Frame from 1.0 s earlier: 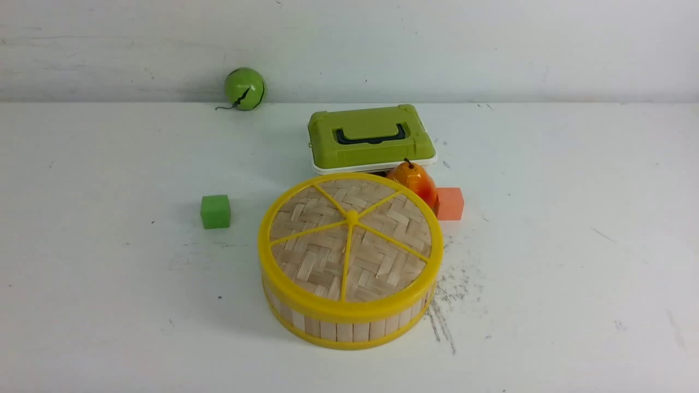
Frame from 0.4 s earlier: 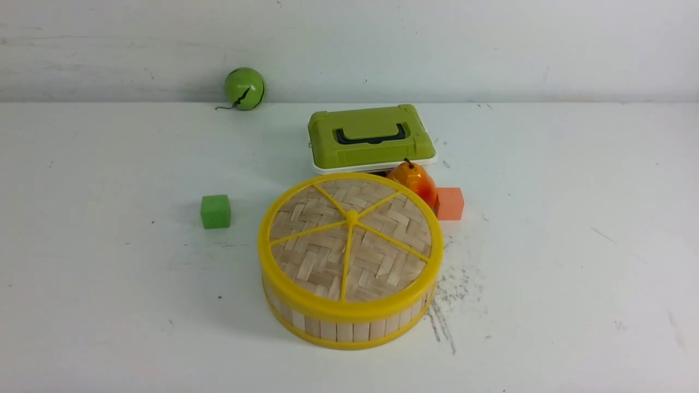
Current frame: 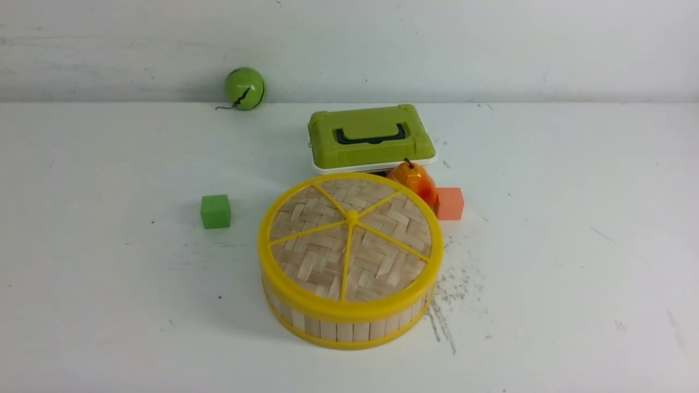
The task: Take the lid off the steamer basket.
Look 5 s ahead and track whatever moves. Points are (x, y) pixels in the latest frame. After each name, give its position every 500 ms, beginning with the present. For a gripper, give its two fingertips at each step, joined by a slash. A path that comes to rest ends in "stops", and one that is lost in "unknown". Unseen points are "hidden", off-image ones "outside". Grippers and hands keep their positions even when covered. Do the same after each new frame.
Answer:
yellow-rimmed woven steamer lid: (351, 243) (351, 243) (351, 243) (351, 243) (351, 243) (351, 243) (351, 243) (383, 235) (463, 215) (574, 259) (576, 288)
robot's right gripper: outside outside outside outside (593, 207)/(594, 206) (394, 169)/(406, 159) (348, 221)/(378, 201) (345, 220)/(357, 213) (386, 150)/(396, 144) (591, 224)/(602, 221) (561, 266)/(571, 264)

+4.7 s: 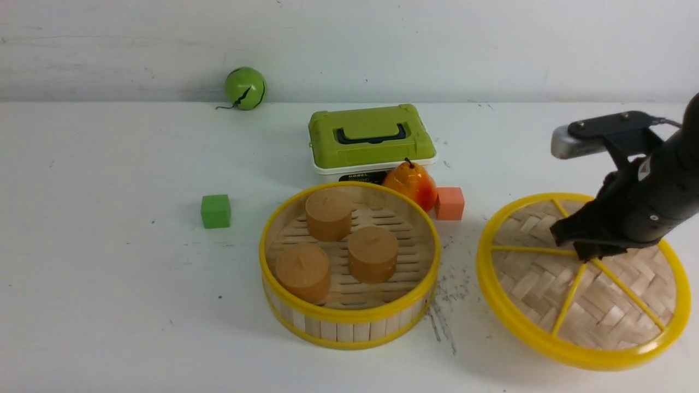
yellow-rimmed woven steamer lid: (583, 281) (571, 293) (559, 305) stops
robot's right gripper: (583, 246)/(594, 244) (553, 281)/(566, 278) (579, 224)/(604, 220) outside outside outside outside stops

